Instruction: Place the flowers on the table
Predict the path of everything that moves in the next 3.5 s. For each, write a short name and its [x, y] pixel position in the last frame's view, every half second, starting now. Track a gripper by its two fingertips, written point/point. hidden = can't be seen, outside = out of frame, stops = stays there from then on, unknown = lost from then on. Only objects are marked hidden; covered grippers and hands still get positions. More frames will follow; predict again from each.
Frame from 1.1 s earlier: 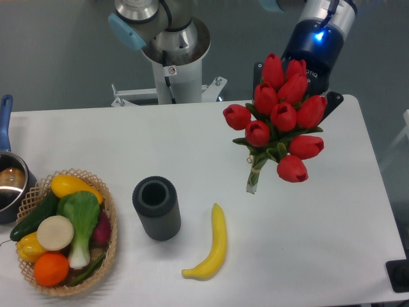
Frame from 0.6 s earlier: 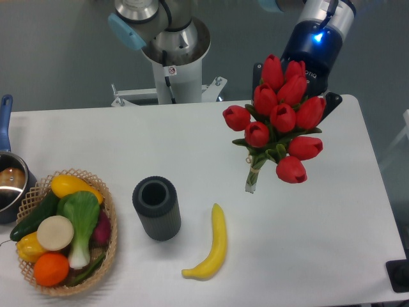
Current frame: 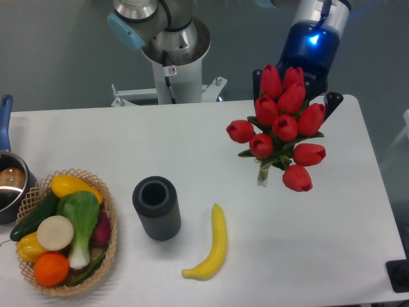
red tulip bouquet: [281, 130] [290, 151] [292, 169] [286, 186] [282, 201] [282, 204] [280, 200] [280, 200]
gripper: [290, 151]/[263, 142] [303, 159]/[277, 156] [310, 158]/[287, 158] [296, 164]/[278, 163] [296, 184]/[278, 183] [314, 186]/[281, 184] [344, 178]/[303, 178] [344, 164]/[307, 150]

